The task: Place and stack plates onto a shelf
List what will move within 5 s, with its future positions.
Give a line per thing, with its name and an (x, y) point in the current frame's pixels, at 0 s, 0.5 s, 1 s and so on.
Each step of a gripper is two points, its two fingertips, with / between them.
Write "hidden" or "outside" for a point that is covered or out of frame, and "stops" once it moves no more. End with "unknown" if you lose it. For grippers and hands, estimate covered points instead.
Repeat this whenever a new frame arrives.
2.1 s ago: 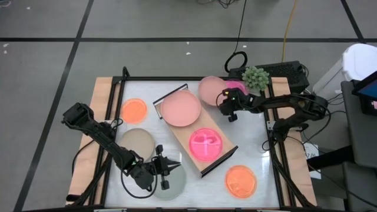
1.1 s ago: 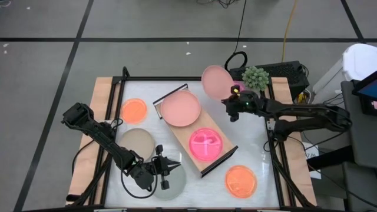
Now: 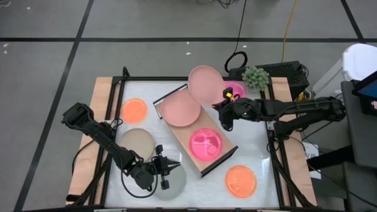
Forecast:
light pink plate: (207, 86) (193, 94) (184, 100) (182, 99) (183, 104) (181, 103) (181, 106) stops
robot's right gripper: (212, 105)/(212, 105) (200, 113)/(200, 113) (192, 118)/(192, 118) (191, 118)/(191, 118) (193, 120)/(192, 120) (192, 119)/(191, 119) (191, 122)/(191, 121) (192, 124)/(190, 121) (196, 129)/(196, 126) (212, 139)/(211, 135) (222, 144)/(222, 140)

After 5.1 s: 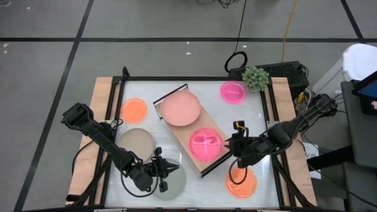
robot's left gripper: (179, 167)/(179, 168) (178, 166)/(178, 167) (178, 164)/(178, 166) (177, 162)/(178, 163) (173, 160)/(173, 161) (168, 155)/(168, 156) (169, 152)/(169, 153) (157, 139)/(158, 140) (143, 125)/(144, 126) (137, 122)/(139, 123) (141, 122)/(142, 123)
robot's right gripper: (224, 144)/(223, 141) (232, 132)/(233, 129) (235, 121)/(236, 117) (236, 117)/(237, 114) (236, 112)/(237, 109) (236, 107)/(238, 105) (234, 106)/(235, 103) stops

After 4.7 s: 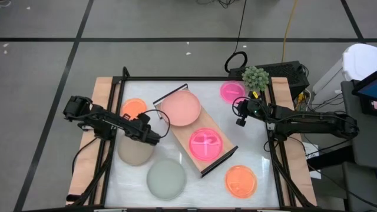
translucent orange plate: (134, 111) (134, 111) (134, 111) (133, 111) (133, 110) (134, 110) (133, 110) (131, 108) (136, 106) (146, 105) (155, 104)
robot's left gripper: (136, 122)/(138, 124) (143, 121)/(145, 122) (140, 117)/(146, 121) (136, 117)/(142, 121) (135, 114)/(141, 119) (138, 116)/(141, 118) (141, 117)/(141, 118) (140, 115)/(140, 115) (139, 113)/(139, 113) (146, 112)/(146, 112) (153, 114)/(153, 114)

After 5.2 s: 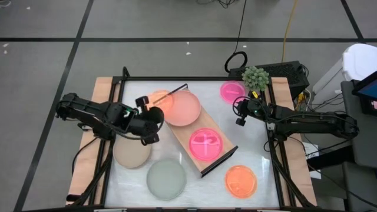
translucent orange plate: (159, 104) (182, 116) (197, 127) (204, 137) (208, 143) stops
robot's left gripper: (160, 117)/(161, 117) (177, 130)/(177, 130) (191, 143)/(191, 144) (200, 153)/(200, 153) (200, 157)/(200, 157) (199, 156)/(199, 157) (199, 153)/(198, 156) (200, 149)/(198, 159) (190, 148)/(191, 160) (191, 151)/(192, 163) (191, 148)/(192, 160)
robot's right gripper: (234, 105)/(235, 102) (234, 105)/(235, 102) (232, 105)/(234, 103) (231, 110)/(232, 107) (231, 112)/(231, 109) (231, 112)/(231, 109) (231, 112)/(232, 109) (231, 112)/(232, 109) (232, 107)/(233, 104) (231, 102)/(232, 100) (230, 104)/(231, 100)

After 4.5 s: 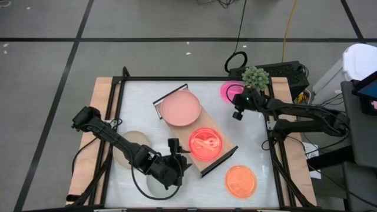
translucent magenta plate: (233, 92) (232, 93) (232, 93) (232, 93) (233, 92) (234, 92) (231, 92) (226, 95) (216, 107) (212, 127) (208, 137)
robot's left gripper: (191, 152)/(192, 163) (191, 148)/(192, 160) (191, 147)/(192, 158) (191, 147)/(192, 158) (191, 147)/(192, 158) (191, 147)/(192, 158) (190, 147)/(191, 158) (188, 144)/(190, 156) (179, 142)/(183, 153) (175, 148)/(177, 155) (174, 147)/(175, 154)
robot's right gripper: (232, 102)/(233, 99) (230, 104)/(231, 100) (232, 104)/(233, 100) (232, 103)/(233, 100) (233, 101)/(234, 101) (231, 100)/(231, 100) (232, 101)/(232, 101) (226, 107)/(226, 107) (217, 125)/(217, 125) (215, 145)/(215, 145) (215, 153)/(215, 153)

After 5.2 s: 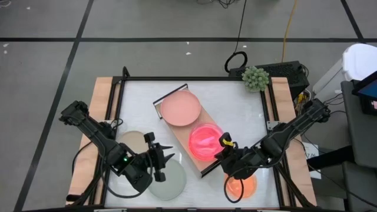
robot's left gripper: (173, 147)/(175, 153) (173, 146)/(175, 153) (173, 146)/(175, 152) (173, 146)/(175, 153) (173, 146)/(175, 153) (173, 146)/(175, 153) (173, 146)/(175, 153) (172, 157)/(173, 164) (165, 184)/(164, 191) (160, 194)/(156, 206) (157, 193)/(152, 203)
robot's right gripper: (214, 155)/(214, 155) (212, 154)/(212, 154) (210, 155)/(210, 155) (211, 156)/(210, 155) (211, 158)/(209, 154) (210, 159)/(208, 153) (211, 158)/(209, 152) (215, 163)/(212, 156) (218, 166)/(216, 159) stops

